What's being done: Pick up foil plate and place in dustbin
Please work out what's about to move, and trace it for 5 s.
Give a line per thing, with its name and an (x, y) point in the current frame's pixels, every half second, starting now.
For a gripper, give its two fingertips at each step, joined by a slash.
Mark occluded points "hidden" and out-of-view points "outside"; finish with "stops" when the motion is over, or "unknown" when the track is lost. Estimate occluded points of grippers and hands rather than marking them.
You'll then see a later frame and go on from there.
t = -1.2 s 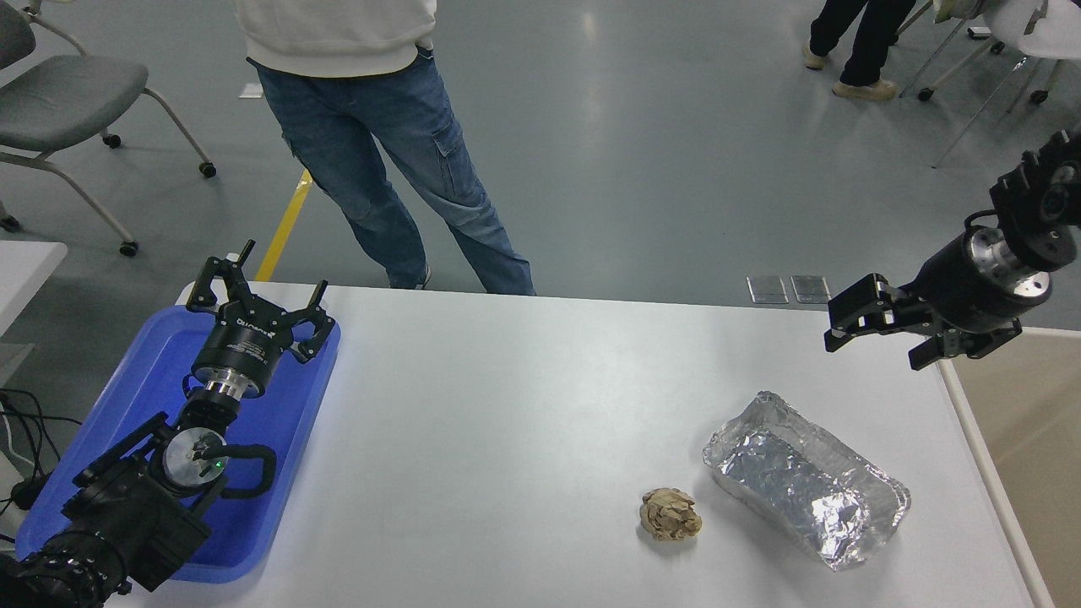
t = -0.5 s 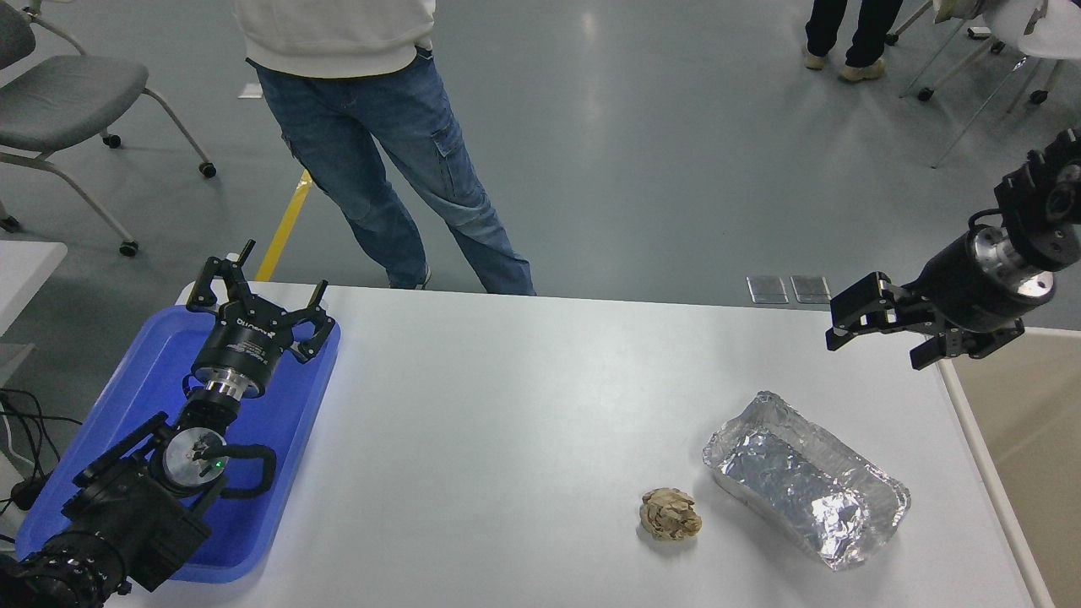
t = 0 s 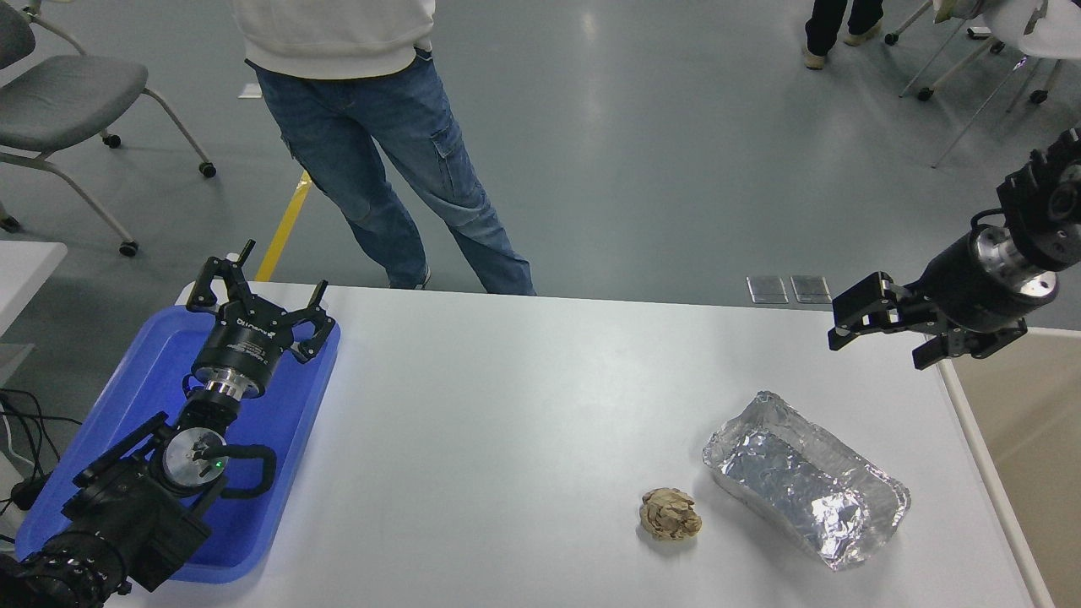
crinkled foil plate: (806, 480) (806, 480) (806, 480) (806, 480) (806, 480) (806, 480) (806, 480) (806, 480) (802, 501) (812, 490) (840, 417)
robot's right gripper: (839, 345)/(918, 362) (830, 329)/(907, 347) (844, 327)/(921, 347) (894, 390)/(974, 413) (927, 472)/(1007, 510) (901, 497)/(970, 549) (872, 508)/(932, 561) (866, 530)/(881, 542) (873, 539)/(873, 539) (877, 534)/(877, 534) (911, 461)/(911, 461)

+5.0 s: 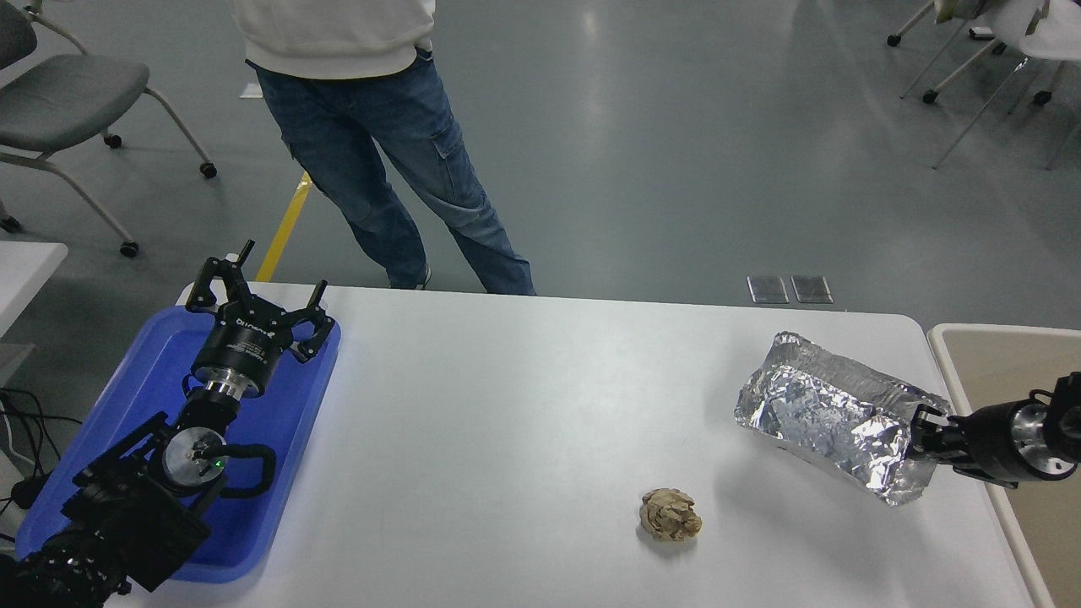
crinkled foil plate: (841, 415) (865, 318) (897, 239) (947, 213) (1052, 281) (1079, 352) (1079, 424) (1076, 478) hidden hidden hidden
robot's right gripper: (913, 458)/(913, 458) (954, 337)/(954, 337) (997, 246)/(997, 246) (1039, 232)/(1039, 232) outside outside outside outside outside (952, 225)/(1027, 255) (847, 244)/(930, 260)

